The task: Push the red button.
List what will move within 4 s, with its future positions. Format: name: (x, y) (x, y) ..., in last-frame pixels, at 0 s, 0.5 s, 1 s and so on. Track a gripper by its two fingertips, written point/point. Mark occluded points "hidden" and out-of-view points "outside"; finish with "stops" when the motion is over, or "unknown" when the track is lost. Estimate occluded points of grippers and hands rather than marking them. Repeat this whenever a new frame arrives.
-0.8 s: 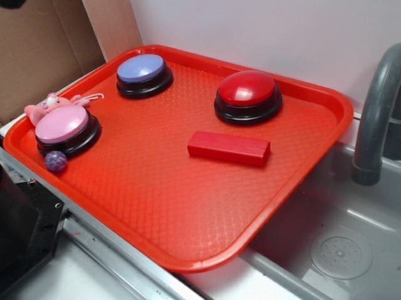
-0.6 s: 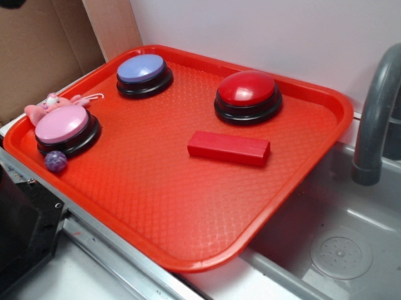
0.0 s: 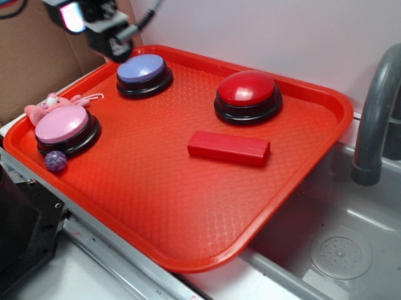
robot's right gripper: (87, 34)/(122, 54) (175, 66)/(214, 82) (223, 76)/(261, 90) (231, 82)/(268, 96) (188, 31)/(223, 45) (172, 14)/(209, 26) (157, 14)/(195, 25) (151, 13)/(190, 25) (147, 11)/(186, 22)

